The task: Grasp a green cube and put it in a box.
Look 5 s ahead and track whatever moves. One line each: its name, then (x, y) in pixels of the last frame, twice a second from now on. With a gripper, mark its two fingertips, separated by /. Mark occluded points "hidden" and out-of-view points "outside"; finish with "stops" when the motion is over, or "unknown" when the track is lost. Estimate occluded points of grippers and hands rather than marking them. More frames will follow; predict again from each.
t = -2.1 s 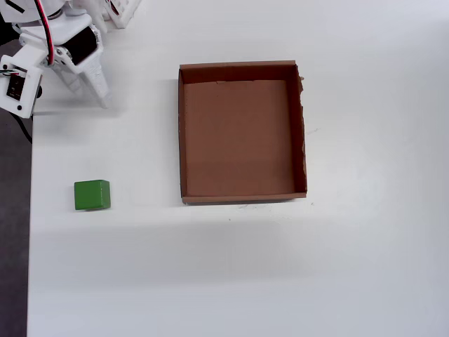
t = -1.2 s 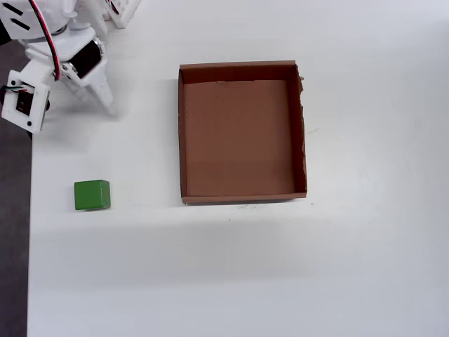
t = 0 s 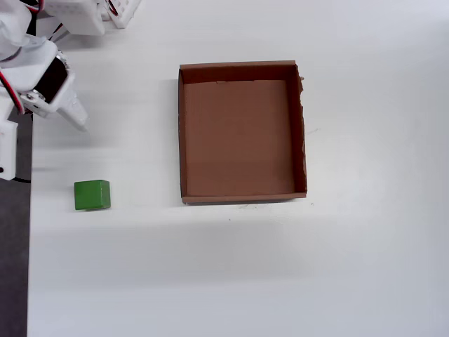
green cube: (92, 194) (92, 194) (92, 194) (92, 194) (92, 194) (93, 194) (94, 195) (94, 186) (116, 154) (172, 129) (210, 132)
gripper: (48, 108)/(55, 111) (46, 129)/(60, 134) (55, 164)/(69, 167) (61, 179)/(75, 181) (71, 182)/(84, 184) (77, 185)/(87, 186) (77, 185)/(80, 185) (75, 183)/(76, 183) (89, 139)/(89, 139) (145, 102)/(145, 102) (202, 132)/(203, 132)

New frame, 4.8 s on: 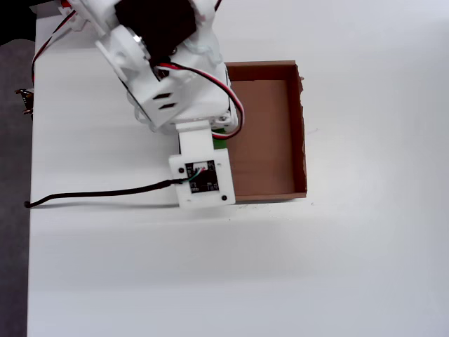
green cube: (210, 132) hidden hidden hidden (239, 117) stops
gripper: (184, 120)/(184, 120) (212, 124)/(213, 124) (217, 122)/(218, 122) (211, 117)/(218, 116) (127, 114)/(135, 117) (77, 59)/(83, 63) (82, 72)/(87, 77) stops

